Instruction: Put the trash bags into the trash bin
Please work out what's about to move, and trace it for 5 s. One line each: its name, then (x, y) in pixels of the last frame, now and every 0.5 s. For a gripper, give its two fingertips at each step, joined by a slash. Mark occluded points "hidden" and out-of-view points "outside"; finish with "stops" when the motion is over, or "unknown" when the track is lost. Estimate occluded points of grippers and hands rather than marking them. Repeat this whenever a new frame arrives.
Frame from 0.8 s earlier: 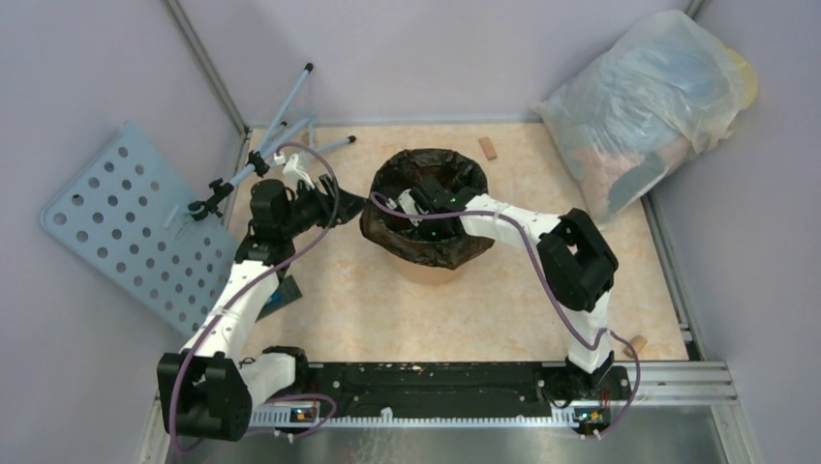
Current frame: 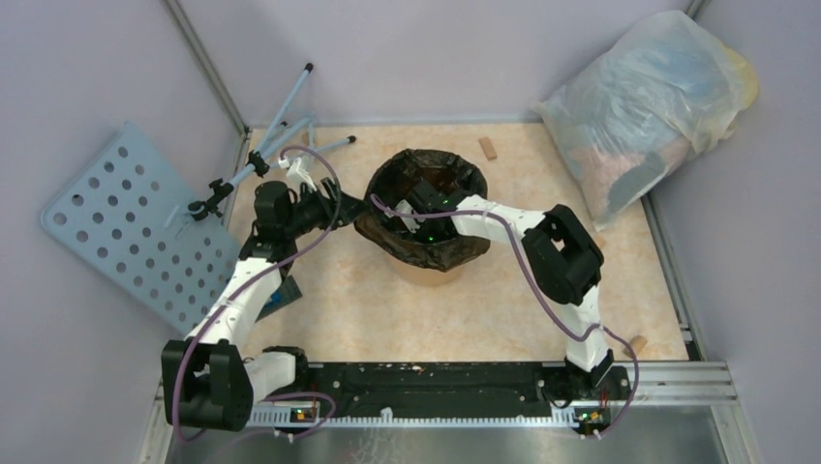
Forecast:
tan bin lined with black trash bag: (425, 215) (425, 215) (425, 215) (425, 215) (425, 215) (425, 215) (425, 211) (426, 199) (427, 187) stops
robot's left gripper: (359, 208)/(371, 204) (360, 209)/(371, 206) (356, 213)/(371, 208) (336, 218)/(361, 217) (355, 274)/(374, 270) (381, 281)/(400, 285) (389, 252)/(410, 255) (386, 232)/(406, 232) (325, 229)/(353, 223) (300, 235)/(333, 232) (303, 229)/(336, 230)
robot's right gripper: (435, 261)/(435, 260) (436, 253)/(436, 252) (432, 213)/(434, 210) (485, 200)/(512, 189) (491, 257)/(525, 246) (460, 276)/(490, 262) (449, 254)/(478, 242) (446, 229)/(474, 219) (520, 217)/(558, 219) (549, 236)/(586, 239) (552, 221)/(589, 225)

